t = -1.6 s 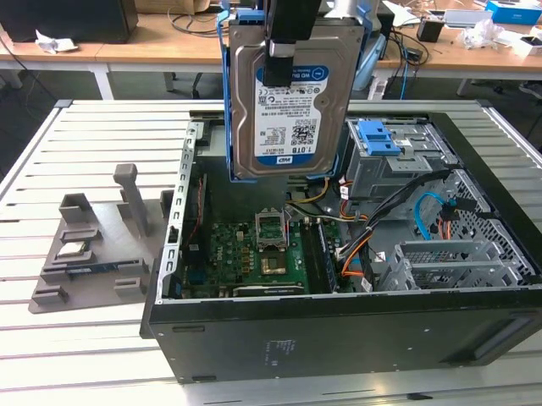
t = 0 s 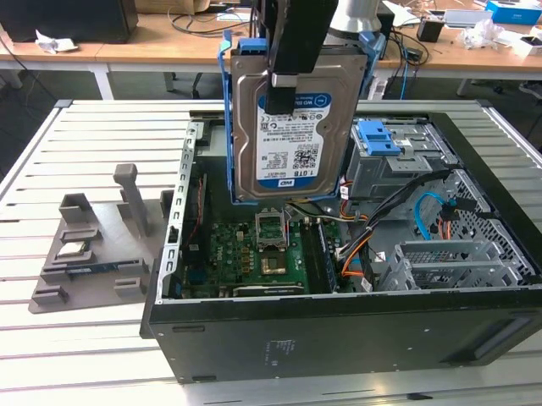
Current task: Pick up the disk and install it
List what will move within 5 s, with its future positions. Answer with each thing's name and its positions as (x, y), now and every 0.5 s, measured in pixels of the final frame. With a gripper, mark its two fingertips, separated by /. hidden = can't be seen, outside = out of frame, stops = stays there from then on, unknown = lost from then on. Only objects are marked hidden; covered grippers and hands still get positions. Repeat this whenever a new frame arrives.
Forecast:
hard drive in blue caddy: (293, 125) (304, 126) (316, 126) (327, 127) (340, 127) (354, 127) (364, 127) (373, 128) (382, 128) (391, 129) (403, 135)
gripper: (285, 95)/(292, 112) (295, 97)/(303, 114) (306, 97)/(314, 114) (314, 97)/(323, 114) (328, 97)/(337, 114) (344, 98)/(354, 115) (352, 98)/(363, 115) (360, 98)/(372, 115) (369, 98)/(381, 115) (380, 99)/(392, 115) (391, 102)/(404, 119)

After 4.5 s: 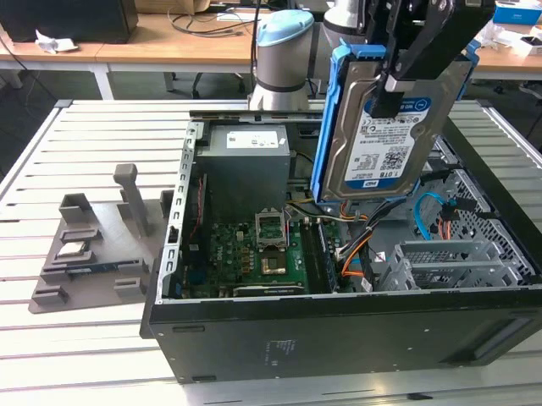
hard drive in blue caddy: (391, 129) (403, 135) (411, 143) (419, 153) (445, 158) (462, 159) (476, 161) (491, 162) (503, 164) (506, 167) (502, 176)
gripper: (380, 99)/(392, 115) (391, 102)/(404, 119) (399, 113)/(413, 131) (409, 123)/(424, 143) (431, 126)/(447, 146) (452, 127)/(470, 147) (467, 128)/(486, 148) (479, 129)/(499, 148) (495, 131)/(516, 150) (497, 136)/(516, 155) (496, 143)/(513, 162)

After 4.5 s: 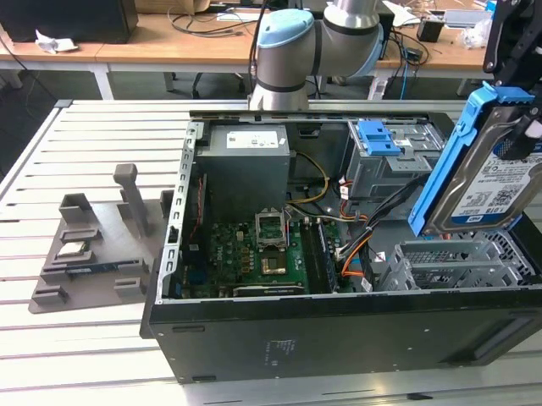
hard drive in blue caddy: (506, 167) (502, 176) (499, 185) (496, 192) (496, 192) (496, 193) (495, 194) (491, 198) (487, 205) (483, 210) (480, 214)
gripper: (497, 136)/(516, 155) (496, 143)/(513, 162) (489, 156)/(505, 176) (490, 163)/(505, 182) (490, 163)/(505, 183) (490, 163)/(505, 183) (487, 165)/(503, 185) (484, 170)/(499, 189) (482, 173)/(496, 193) (477, 181)/(491, 200) (474, 184)/(488, 204)

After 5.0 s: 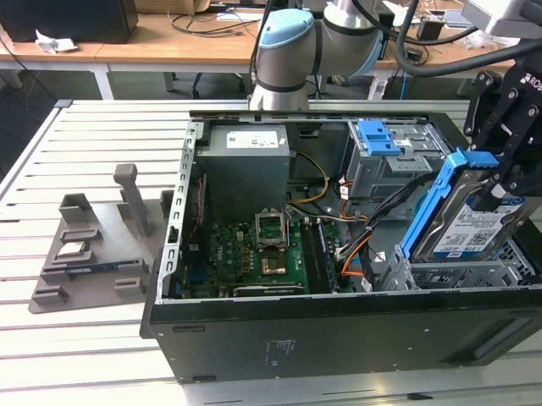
hard drive in blue caddy: (480, 214) (476, 219) (473, 224) (469, 229) (460, 240) (449, 256) (437, 272) stops
gripper: (474, 184)/(488, 204) (470, 190)/(484, 209) (466, 197)/(478, 216) (462, 203)/(474, 222) (460, 204)/(473, 224) (459, 202)/(474, 227) (464, 212)/(468, 218) (465, 215)/(466, 216) (467, 215)/(467, 215) (471, 197)/(471, 198) (471, 193)/(471, 193)

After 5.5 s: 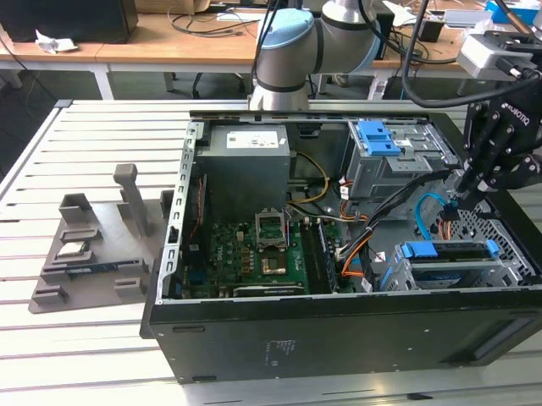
black SATA power connector: (464, 205) (464, 205) (464, 206) (464, 208) (464, 211) (463, 213) (464, 217) (466, 225) (469, 234) (471, 241) (470, 242)
gripper: (471, 194)/(472, 194) (467, 189)/(478, 203) (465, 196)/(476, 211) (467, 199)/(475, 210) (469, 203)/(472, 207) (470, 204)/(473, 208) (472, 214)/(475, 218) (477, 228)/(481, 233) (477, 234)/(480, 238) stops

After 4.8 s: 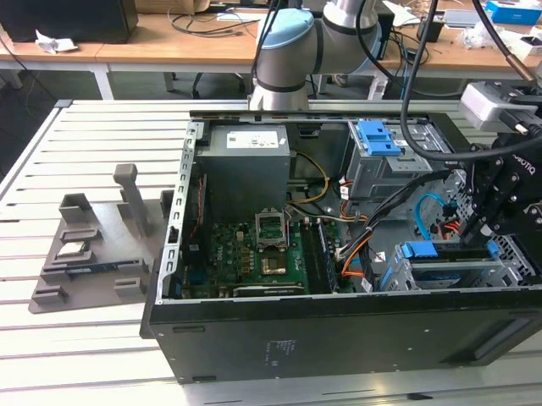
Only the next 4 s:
gripper: (475, 235)/(478, 239) (473, 233)/(476, 238) (473, 234)/(476, 238) (473, 235)/(476, 239) (471, 236)/(474, 241) (470, 237)/(474, 242) (478, 229)/(478, 230) (483, 222)/(483, 222) (484, 220)/(484, 220)

